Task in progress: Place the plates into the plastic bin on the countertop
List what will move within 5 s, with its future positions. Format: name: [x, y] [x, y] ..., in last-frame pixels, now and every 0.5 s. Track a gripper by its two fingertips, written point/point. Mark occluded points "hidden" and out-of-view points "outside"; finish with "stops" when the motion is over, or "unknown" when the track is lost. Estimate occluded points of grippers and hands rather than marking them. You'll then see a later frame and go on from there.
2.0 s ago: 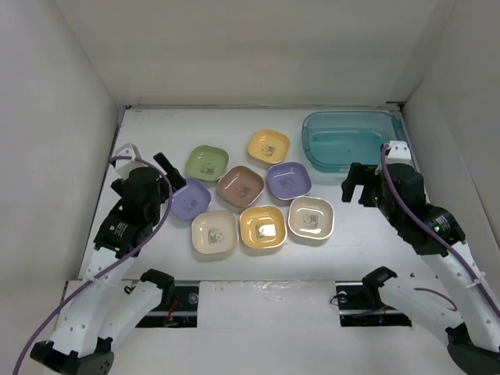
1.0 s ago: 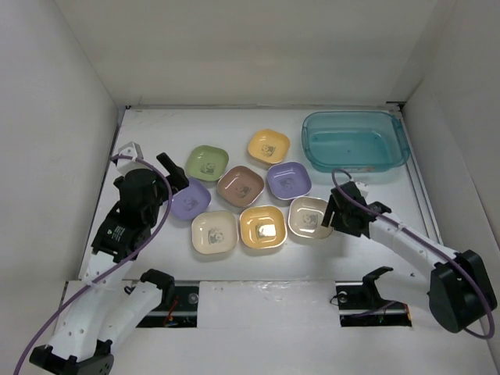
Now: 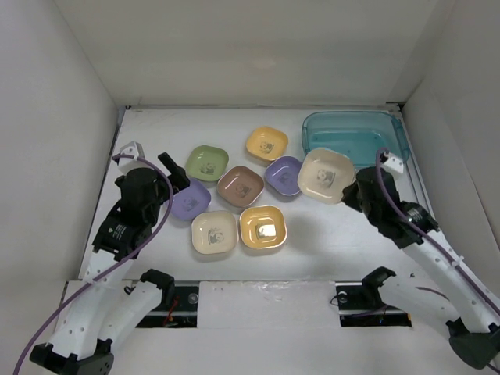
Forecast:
cream square plate: [326, 176] [348, 135] [342, 142] [343, 146] [343, 146] [343, 146] hidden [346, 146] hidden hidden hidden
purple square plate: [287, 176] [287, 176] [287, 176] [287, 176] [286, 178] [282, 182] [308, 145] [348, 143] [348, 141] hidden hidden
cream square plate: [215, 232] [215, 232] [215, 232] [215, 232] [215, 232] [215, 232] [215, 232] [215, 232] [215, 232] [218, 230] [227, 211]
yellow square plate: [262, 227] [262, 227] [262, 227] [262, 227] [262, 227] [262, 227] [262, 230] [262, 230] [262, 230] [265, 230] [278, 228]
robot's left gripper: [154, 183]/[182, 169] [156, 183]/[184, 170] [161, 183]/[189, 171] [168, 186]/[196, 176] [166, 186]/[195, 175] [166, 185]/[194, 174] [177, 197]/[203, 185] [184, 210]/[208, 195] [186, 241]/[206, 222] [201, 247]/[206, 243] [208, 232]/[209, 231]
robot's right gripper: [345, 189]/[345, 189] [367, 146]/[367, 146] [342, 140]/[362, 149] [293, 174]/[317, 177] [295, 192]/[307, 193] [301, 192]/[301, 192] [319, 166]/[319, 166] [344, 147]/[367, 158] [322, 139]/[348, 146] [313, 148]/[339, 152] [308, 149]/[333, 151]

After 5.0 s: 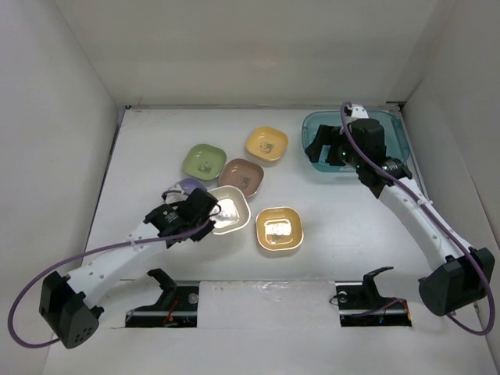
cream square plate: [227, 210] [238, 182] [262, 151] [312, 143] [328, 139] [328, 140] stops
yellow square plate: [279, 228] [279, 228] [279, 228] [279, 228] [280, 225] [285, 210] [290, 191] [296, 170] [321, 140] [328, 133] [331, 140]
robot's left gripper: [209, 228]/[210, 227] [217, 196]/[218, 196] [228, 181]/[234, 179] [252, 198]/[281, 195] [251, 232]/[273, 229] [260, 229]/[260, 229] [262, 195]/[263, 195] [249, 177]/[281, 172] [219, 181]/[250, 174] [211, 188]/[242, 181] [206, 190]/[237, 183]
robot's right gripper: [305, 150]/[330, 151] [258, 184]/[277, 175] [267, 169]/[267, 169] [342, 134]/[347, 136] [332, 130]/[356, 139] [308, 170]/[332, 170] [296, 190]/[309, 188] [312, 166]/[312, 166] [338, 144]/[338, 144] [345, 139]/[345, 139] [350, 145]/[350, 145]

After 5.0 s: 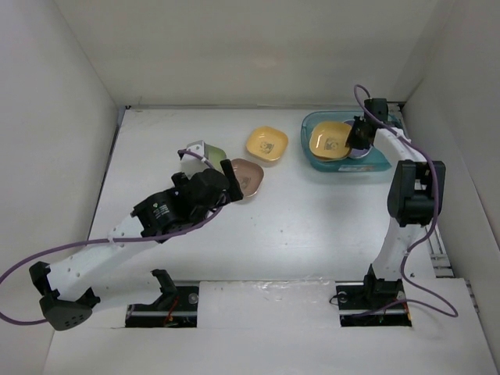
cream square plate: [330, 143] [346, 138] [357, 140] stops
yellow square plate: [330, 140] [347, 135] [358, 137] stops
brown square plate: [241, 178] [241, 178] [241, 178] [241, 178] [243, 176] [241, 176] [238, 179] [250, 183] [339, 127] [359, 137] [359, 137]
robot's left gripper: [206, 190]/[237, 182] [205, 192]/[236, 185] [204, 196]/[236, 189] [201, 201]/[227, 190] [215, 202]/[240, 193] [216, 192]/[242, 181] [164, 166]/[192, 149] [153, 174]/[180, 159] [169, 172]/[196, 162] [174, 173]/[200, 164] [169, 174]/[196, 163]
robot's right gripper: [349, 145]/[349, 145] [366, 143]/[366, 143] [362, 135]/[382, 147] [342, 112]/[366, 122] [302, 165]/[326, 168] [263, 174]/[286, 173] [256, 185]/[260, 184] [271, 182]/[271, 182] [361, 138]/[361, 138] [365, 137]/[384, 152] [276, 131]/[299, 133]

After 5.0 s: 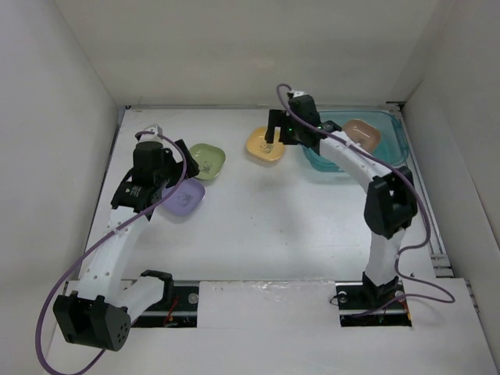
yellow square plate: [266, 144] [266, 144] [265, 143] [264, 140] [279, 126] [332, 118] [360, 135] stops
green square plate: [205, 162] [205, 162] [205, 162] [205, 162] [205, 162] [205, 162] [205, 162] [204, 162] [205, 162] [220, 162] [263, 147]
robot's left gripper: [169, 174]/[196, 164] [169, 177]/[195, 166] [165, 182]/[192, 169] [165, 183]/[191, 170] [164, 183]/[191, 170] [167, 183]/[193, 170] [168, 182]/[194, 170] [162, 199]/[185, 181] [168, 205]/[191, 187] [173, 209]/[195, 192] [181, 210]/[203, 195]
robot's right gripper: [268, 137]/[291, 138] [249, 150]/[268, 145] [252, 158]/[263, 155] [252, 151]/[252, 151] [261, 125]/[261, 125] [345, 111]/[345, 111] [335, 113]/[360, 118] [221, 141]/[243, 132] [219, 167]/[239, 161] [233, 164]/[233, 164] [290, 130]/[290, 130]

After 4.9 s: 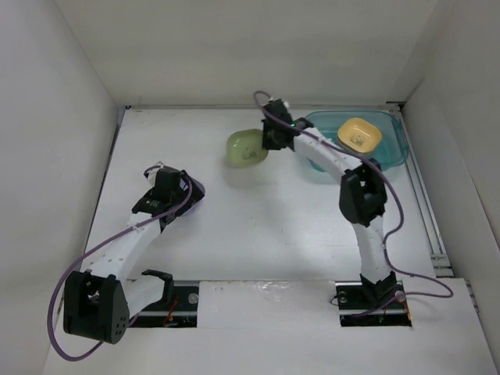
green square plate: [247, 148] [340, 138] [359, 135] stops
purple square plate: [181, 195] [181, 195] [181, 195] hidden [192, 201] [216, 207] [238, 214] [258, 188] [266, 164] [267, 163] [263, 162]
robot's left gripper: [178, 210]/[200, 194] [189, 212]/[212, 199] [190, 212]/[215, 200] [185, 202]/[209, 188] [203, 196]/[209, 193] [247, 200]/[248, 200] [266, 211]/[266, 212] [291, 171]/[291, 171] [287, 133]/[288, 132] [273, 134]/[274, 134] [268, 134]/[269, 133]
robot's right gripper: [267, 146]/[267, 146] [372, 139]/[372, 139] [362, 133]/[379, 146] [290, 139]/[310, 140] [290, 154]/[310, 154] [283, 161]/[299, 157] [272, 172]/[288, 166] [322, 141]/[345, 143] [304, 185]/[323, 181] [268, 181]/[285, 172] [260, 164]/[271, 160]

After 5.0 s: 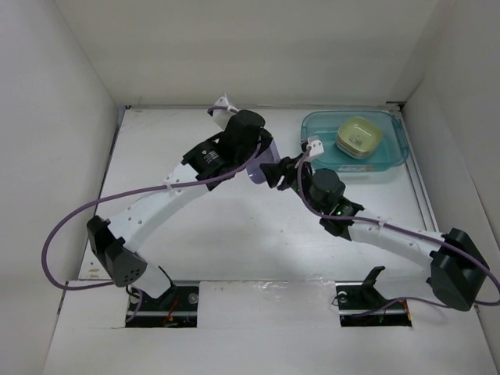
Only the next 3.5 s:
purple square plate: [262, 162] [252, 165] [319, 116] [360, 117] [366, 121] [361, 131] stops
robot's left gripper: [268, 134]/[269, 133] [255, 139]/[278, 119] [240, 127]/[267, 111] [211, 181]/[241, 178] [195, 188]/[224, 185] [186, 188]/[216, 185] [185, 189]/[215, 185] [168, 192]/[199, 182]
robot's right gripper: [260, 164]/[271, 160] [261, 161]/[267, 159] [319, 123]/[324, 125] [375, 125]/[378, 128] [371, 131]/[372, 136] [357, 122]/[366, 143] [369, 97]/[379, 120] [323, 122]/[350, 128]

